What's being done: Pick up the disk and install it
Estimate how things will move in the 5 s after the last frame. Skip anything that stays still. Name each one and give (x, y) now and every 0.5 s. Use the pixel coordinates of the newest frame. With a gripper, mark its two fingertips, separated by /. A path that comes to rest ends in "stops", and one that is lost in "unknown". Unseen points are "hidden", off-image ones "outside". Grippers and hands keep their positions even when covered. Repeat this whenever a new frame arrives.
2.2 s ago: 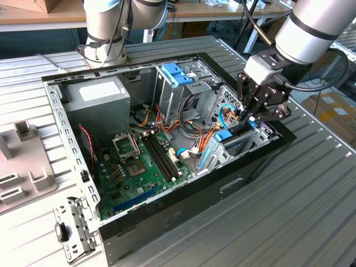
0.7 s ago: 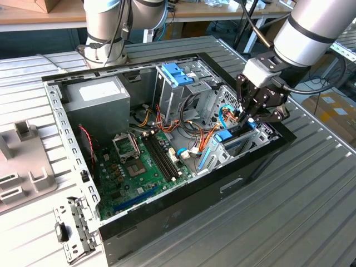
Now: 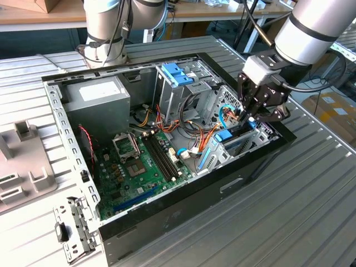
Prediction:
black SATA power connector with colored wires: (240, 121) (241, 121) (241, 122) (241, 122) (241, 122) (241, 121) (241, 121) (240, 118) (239, 115) (238, 112) (238, 111)

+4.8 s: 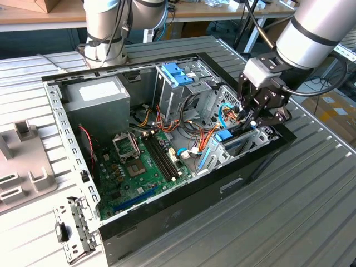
gripper: (242, 118)/(248, 125) (244, 116)/(250, 123) (245, 117)/(248, 121) (246, 120)/(246, 120) (246, 121)/(246, 121) (246, 121)/(246, 121) (248, 119)/(248, 120) (251, 116)/(251, 116) (253, 114)/(254, 114) (255, 112)/(255, 112) (256, 111)/(257, 111)

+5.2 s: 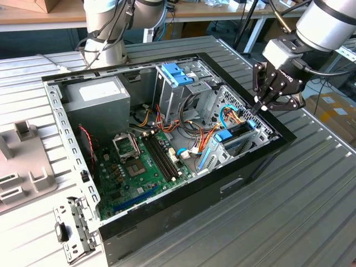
gripper: (257, 111)/(257, 111) (257, 111)/(257, 111) (257, 111)/(257, 111) (254, 107)/(260, 114) (254, 106)/(261, 115) (252, 107)/(260, 115) (249, 108)/(257, 117) (247, 106)/(254, 115) (244, 105)/(252, 114) (242, 106)/(250, 115) (241, 107)/(248, 116)

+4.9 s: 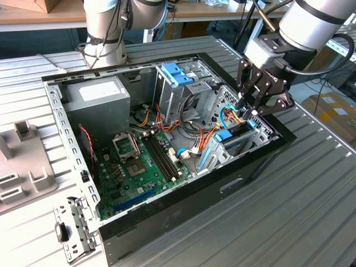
black SATA power connector with colored wires: (241, 113) (241, 113) (241, 114) (240, 115) (240, 115) (241, 116) (241, 118) (241, 118) (241, 119) stops
gripper: (241, 107)/(248, 116) (241, 108)/(248, 116) (243, 110)/(246, 114) (243, 111)/(245, 113) (243, 111)/(245, 113) (244, 112)/(246, 115) (244, 114)/(246, 116) (244, 115)/(246, 117) (244, 116)/(246, 118) stops

